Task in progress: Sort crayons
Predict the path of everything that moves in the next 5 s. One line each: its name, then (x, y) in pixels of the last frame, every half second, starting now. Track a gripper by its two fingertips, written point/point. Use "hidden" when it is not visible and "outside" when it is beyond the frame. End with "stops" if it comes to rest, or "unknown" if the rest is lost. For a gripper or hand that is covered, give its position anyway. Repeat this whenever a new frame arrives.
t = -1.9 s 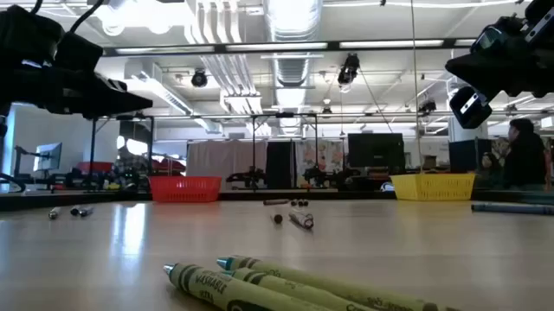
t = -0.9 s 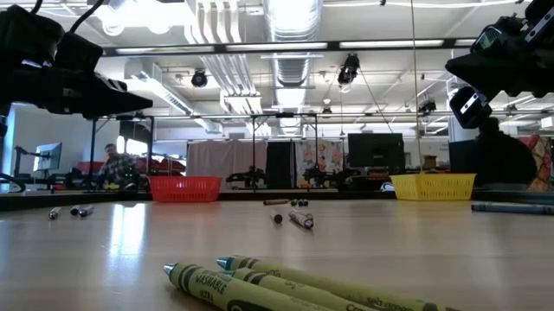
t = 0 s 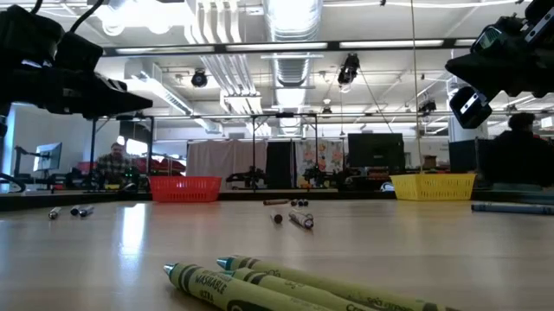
robot's left gripper: (152, 106)/(152, 106) (156, 102)/(156, 102) (157, 99)/(157, 99) (157, 99)/(157, 99) (157, 102)/(157, 102) (159, 110)/(159, 110) (154, 143)/(157, 140) (156, 144)/(164, 138) (162, 158)/(171, 152) (178, 149)/(184, 143) (202, 149)/(207, 143)
robot's right gripper: (445, 84)/(445, 84) (445, 84)/(445, 84) (445, 84)/(445, 84) (445, 84)/(445, 84) (445, 84)/(445, 84) (445, 84)/(445, 84) (445, 84)/(445, 84) (446, 86)/(446, 86) (441, 68)/(441, 68) (419, 118)/(419, 118) (412, 142)/(412, 142)

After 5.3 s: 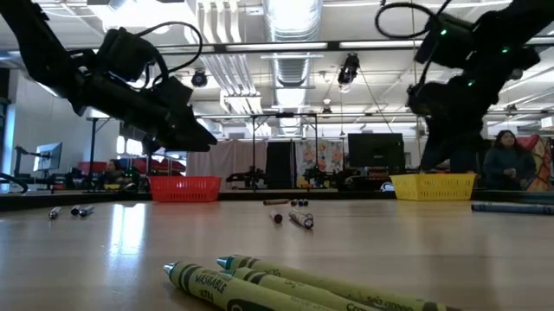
robot's left gripper: (209, 148)/(216, 143) (191, 122)/(195, 116) (181, 100)/(183, 93) (166, 77)/(167, 71) (150, 85)/(152, 79) (150, 104)/(153, 99) (150, 105)/(154, 100) (155, 112)/(158, 107) (160, 123)/(164, 118) stops
robot's right gripper: (425, 175)/(425, 175) (410, 177)/(410, 177) (428, 185)/(428, 185) (459, 159)/(461, 159) (485, 178)/(497, 175) (512, 197)/(522, 191) (518, 199)/(524, 195) (469, 182)/(477, 182) (468, 185)/(477, 185) (508, 200)/(516, 198) (515, 206)/(523, 203)

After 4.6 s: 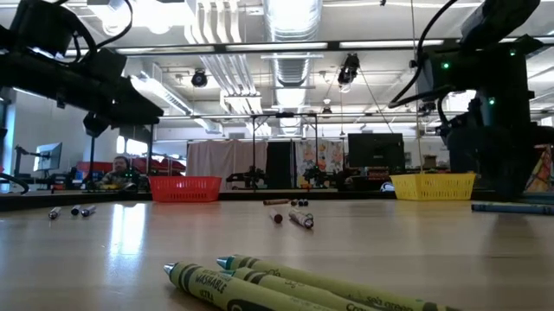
yellowish crayon: hidden hidden hidden hidden hidden hidden hidden (417, 152) (428, 158) hidden hidden
robot's left gripper: (159, 121)/(163, 115) (159, 123)/(163, 117) (155, 134)/(160, 130) (154, 144)/(160, 140) (157, 139)/(163, 136) (159, 146)/(163, 143) (160, 149)/(164, 146) (164, 142)/(168, 140) (159, 157)/(162, 156) (157, 166)/(161, 164) (195, 135)/(199, 132)
robot's right gripper: (509, 200)/(517, 198) (515, 205)/(523, 203) (488, 189)/(494, 189) (508, 211)/(514, 208) (509, 198)/(515, 196) (535, 214)/(538, 212) (466, 187)/(466, 187) (409, 143)/(410, 142) (412, 153)/(416, 150) (394, 153)/(402, 151) (355, 144)/(362, 144)

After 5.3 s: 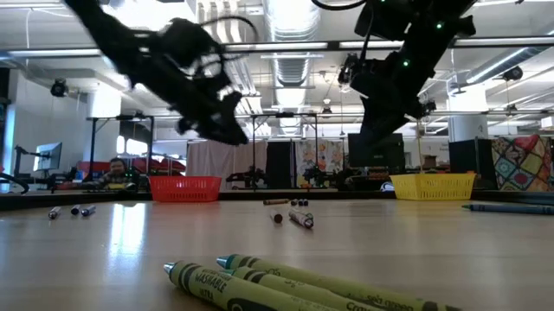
red-orange crayon: (276, 202) (276, 202) (271, 202) (240, 186) (206, 164) hidden hidden hidden hidden hidden hidden
dark purple crayon: (305, 203) (305, 203) (312, 203) (335, 203) (363, 204) (388, 205) (408, 206) (418, 206) stops
tan crayon: (55, 213) (55, 213) (55, 213) (55, 213) (55, 213) (55, 213) (55, 213) (55, 213) (39, 213) (9, 213) hidden
gray crayon: (76, 210) (76, 210) (76, 210) (76, 210) (76, 210) (76, 210) (76, 210) (76, 210) (73, 210) (67, 210) (61, 209)
robot's left gripper: (239, 145)/(246, 144) (270, 193)/(280, 193) (268, 212)/(271, 212) (236, 175)/(236, 175) (192, 163)/(193, 163) (186, 171)/(195, 170) (177, 156)/(183, 154) (132, 175)/(135, 173) (87, 207)/(95, 207) (100, 211)/(106, 212) (114, 187)/(114, 187)
robot's right gripper: (362, 146)/(369, 146) (388, 168)/(396, 165) (394, 170)/(402, 168) (396, 170)/(403, 168) (393, 168)/(399, 167) (392, 168)/(399, 167) (425, 160)/(429, 160) (404, 152)/(408, 153) (410, 160)/(413, 160) (412, 165)/(416, 164) (405, 162)/(409, 161)

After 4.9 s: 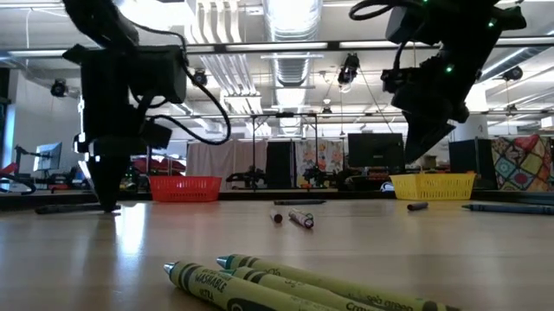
tan crayon: hidden hidden hidden hidden hidden hidden hidden hidden hidden (3, 220) (16, 224)
gray crayon: (66, 209) (42, 208) (36, 208) stops
robot's left gripper: (108, 205)/(108, 205) outside outside outside outside outside outside outside outside outside outside
robot's right gripper: (407, 162)/(410, 161) (416, 183)/(419, 182) (405, 181)/(409, 180) (399, 176)/(403, 175) (397, 170)/(400, 169) (400, 173)/(403, 172) (401, 174)/(405, 173) (404, 176)/(407, 175) stops

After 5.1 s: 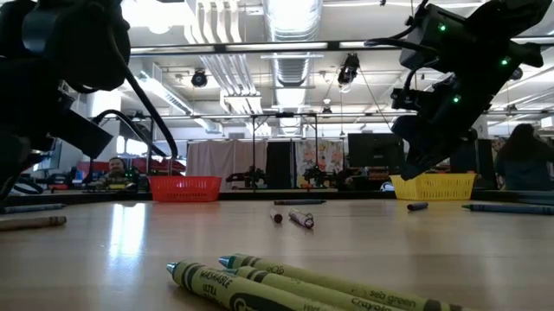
tan crayon: (19, 225) (33, 229) (48, 233) (59, 235) (59, 236) (54, 237) (48, 235) (47, 235) (47, 235) (42, 233) (33, 229)
robot's left gripper: outside (47, 197)/(45, 200) (88, 202)/(93, 194) (109, 185)/(109, 167) (100, 235)/(106, 231) (101, 234)/(100, 243) (103, 234)/(103, 240) (146, 188)/(147, 191) (115, 185)/(125, 181) (61, 233)/(75, 232) (62, 235)/(65, 238)
robot's right gripper: (405, 179)/(409, 177) (405, 179)/(408, 177) (411, 183)/(414, 181) (411, 184)/(415, 182) (415, 186)/(418, 184) (416, 187)/(419, 186) (418, 188)/(421, 187) (418, 188)/(421, 187) (418, 188)/(421, 187) (418, 188)/(421, 187) (424, 193)/(426, 192)

